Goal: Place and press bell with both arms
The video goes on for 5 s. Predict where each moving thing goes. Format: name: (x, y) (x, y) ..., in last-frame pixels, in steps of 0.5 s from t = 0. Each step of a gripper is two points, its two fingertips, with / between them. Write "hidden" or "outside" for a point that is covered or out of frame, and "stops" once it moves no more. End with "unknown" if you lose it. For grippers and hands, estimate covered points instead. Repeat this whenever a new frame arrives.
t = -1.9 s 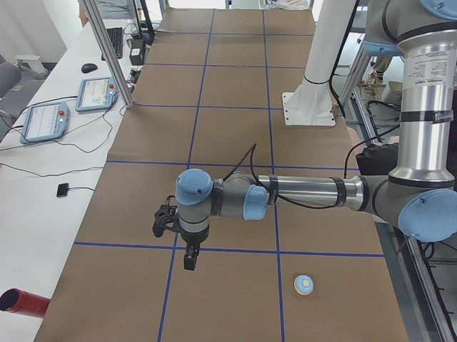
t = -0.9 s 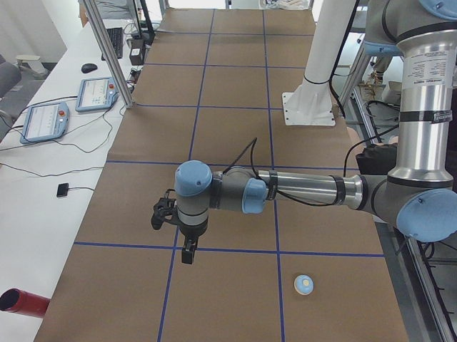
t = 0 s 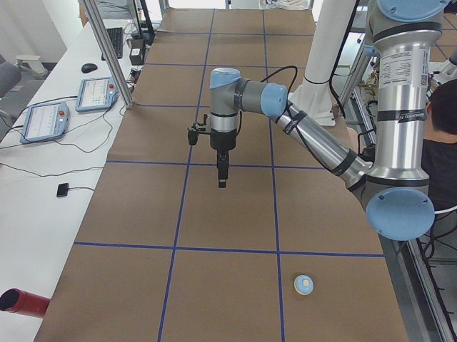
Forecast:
robot's left gripper: (226, 183)/(224, 169) (256, 175)/(244, 167) (284, 196)/(265, 193) (296, 220)/(273, 221) (304, 241)/(280, 244) (309, 254)/(286, 258) (311, 266)/(288, 269) (313, 275)/(289, 278) (315, 278)/(291, 282) (319, 279)/(296, 283) (320, 284)/(297, 288)

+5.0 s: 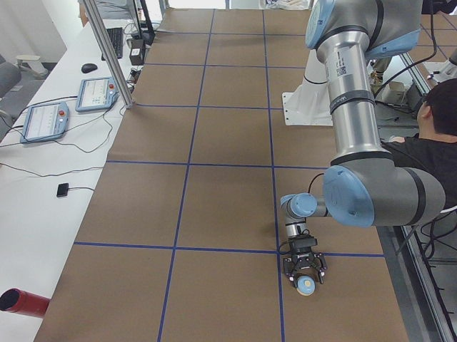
light blue bell: (306, 286) (308, 288) (311, 290) (321, 302) (322, 300) (262, 268) (202, 235) (189, 192) (176, 149) (172, 115) (187, 98)
robot's left gripper: (320, 284)/(297, 288) (321, 289)/(298, 292) (322, 297)/(305, 300) (333, 312)/(313, 314) (335, 307)/(315, 310) (284, 288)/(266, 286) (205, 245)/(192, 240) (160, 193)/(153, 187) (154, 151)/(153, 144) (167, 122)/(168, 114) (181, 104)/(184, 95)

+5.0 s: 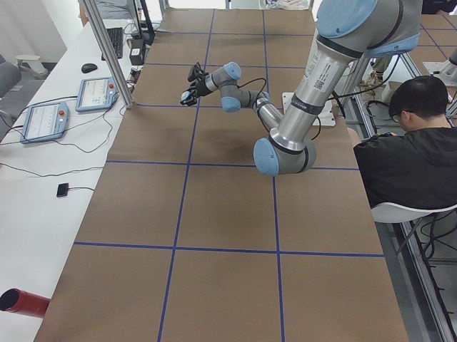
light blue bell: (187, 98) (189, 99) (191, 101) (193, 102) (194, 102) (196, 103) (199, 104) stops
robot's left gripper: (181, 104)/(184, 95) (185, 103)/(188, 95) (187, 105)/(190, 97) (189, 106)/(192, 99) (190, 106)/(193, 99) (191, 107)/(193, 100) (192, 107)/(195, 99) (192, 107)/(195, 98) (189, 97)/(193, 87) (169, 94)/(174, 84) (146, 115)/(154, 105)
robot's right gripper: (230, 3)/outside (230, 5)/outside (230, 5)/outside (230, 5)/outside (230, 5)/outside (230, 5)/(228, 0) (230, 5)/(228, 0) (230, 5)/(228, 0) (229, 5)/outside (228, 5)/outside (222, 10)/(220, 5)

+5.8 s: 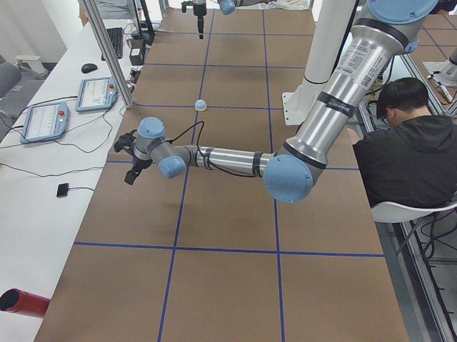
robot's left gripper: (131, 183)/(144, 169) (144, 212)/(157, 195) (162, 223)/(175, 204) (172, 218)/(184, 199) (175, 216)/(186, 197) (175, 216)/(186, 198) (175, 217)/(186, 198) stops
robot's right gripper: (202, 40)/(202, 35) (194, 63)/(197, 55) (189, 80)/(193, 74) (196, 89)/(196, 88) (198, 94)/(198, 94) (199, 98)/(199, 98) (200, 101)/(200, 101) (201, 102)/(201, 102) (200, 103)/(200, 103) (197, 93)/(197, 93) (198, 68)/(199, 61)

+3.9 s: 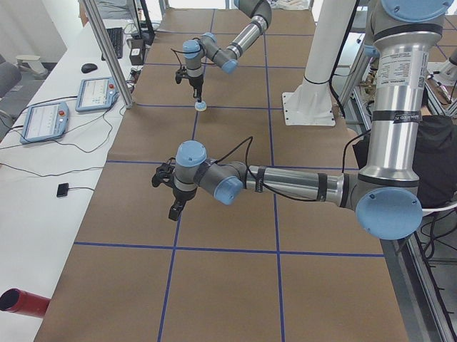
robot's left gripper: (175, 218)/(186, 199) (175, 218)/(186, 199) (175, 219)/(187, 201) (173, 236)/(187, 216) (177, 248)/(191, 225) (178, 249)/(192, 226) (185, 256)/(198, 232) (193, 257)/(204, 233) stops
robot's right gripper: (200, 103)/(200, 103) (197, 96)/(197, 96) (198, 73)/(199, 68) (202, 44)/(201, 36) (215, 22)/(212, 15) (227, 7)/(224, 1) (233, 6)/(230, 0) stops

